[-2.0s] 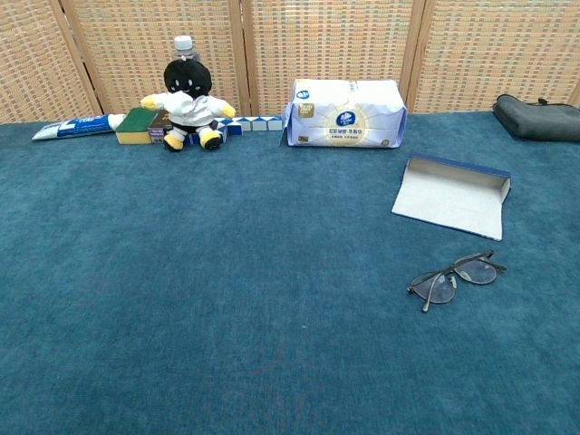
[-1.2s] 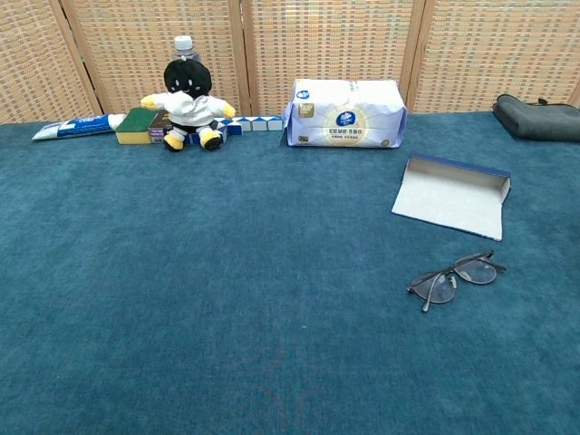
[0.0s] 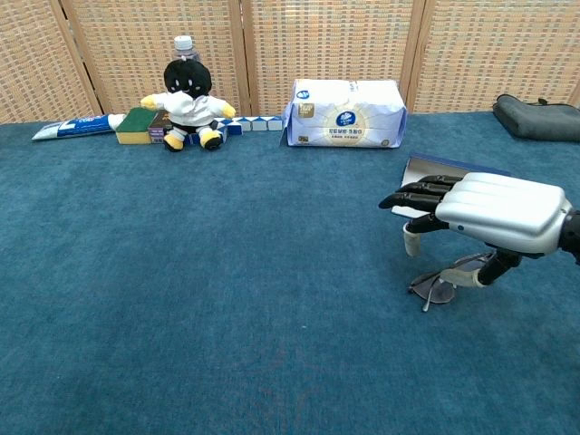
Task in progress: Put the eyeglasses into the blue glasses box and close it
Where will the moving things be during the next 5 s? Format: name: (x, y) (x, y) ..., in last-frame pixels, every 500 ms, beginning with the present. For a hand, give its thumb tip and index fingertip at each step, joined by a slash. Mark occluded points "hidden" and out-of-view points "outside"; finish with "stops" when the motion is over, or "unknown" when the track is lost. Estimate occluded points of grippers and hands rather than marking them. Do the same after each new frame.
dark-framed eyeglasses: (456, 278) (456, 278) (456, 278) (446, 258) (437, 211) (445, 169) (455, 185) (455, 189) (452, 191) (452, 189) (458, 185)
silver and black robot hand: (442, 275)/(413, 254) (447, 277)/(424, 263) (449, 277)/(442, 268) (440, 253)/(440, 246) (434, 203)/(434, 195) (441, 161)/(442, 153) (450, 179)/(450, 171) (447, 182)/(449, 172) (444, 185)/(426, 133) (444, 183)/(422, 113) (453, 176)/(437, 109)

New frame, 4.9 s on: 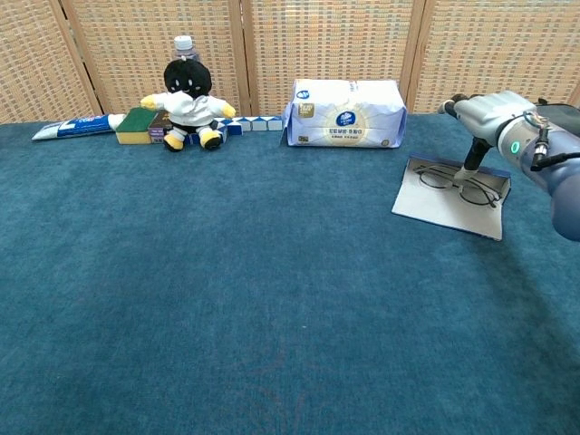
blue glasses box: (452, 196) (452, 196) (452, 196) (452, 196) (452, 196) (452, 196) (452, 196) (454, 193) (456, 183) (458, 184) (457, 200)
silver and black robot hand: (456, 178)/(440, 111) (440, 171)/(422, 101) (460, 196)/(435, 131) (451, 215)/(425, 167) (440, 221)/(419, 186) (437, 230)/(416, 195) (439, 231)/(420, 198) (441, 225)/(428, 197) (444, 195)/(434, 178) (449, 191)/(443, 177) (466, 208)/(460, 192)

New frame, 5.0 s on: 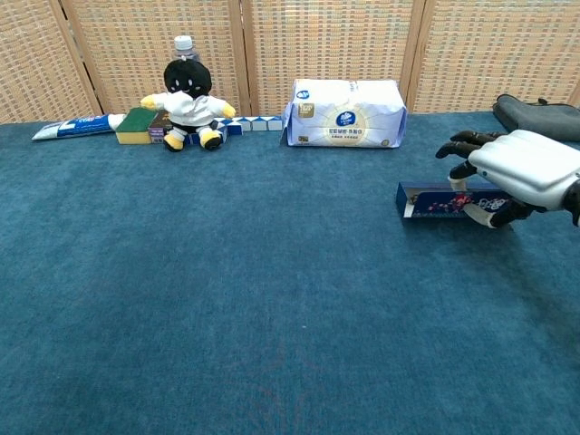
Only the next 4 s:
blue glasses box: (457, 200) (484, 267) (481, 262) (464, 259) (456, 255) stops
silver and black robot hand: (466, 208)/(460, 192) (498, 275)/(484, 260) (497, 256)/(480, 239) (474, 251)/(456, 237) (463, 249)/(438, 230) (453, 240)/(422, 217) (485, 258)/(404, 198) (498, 278)/(407, 216) (476, 274)/(425, 233)

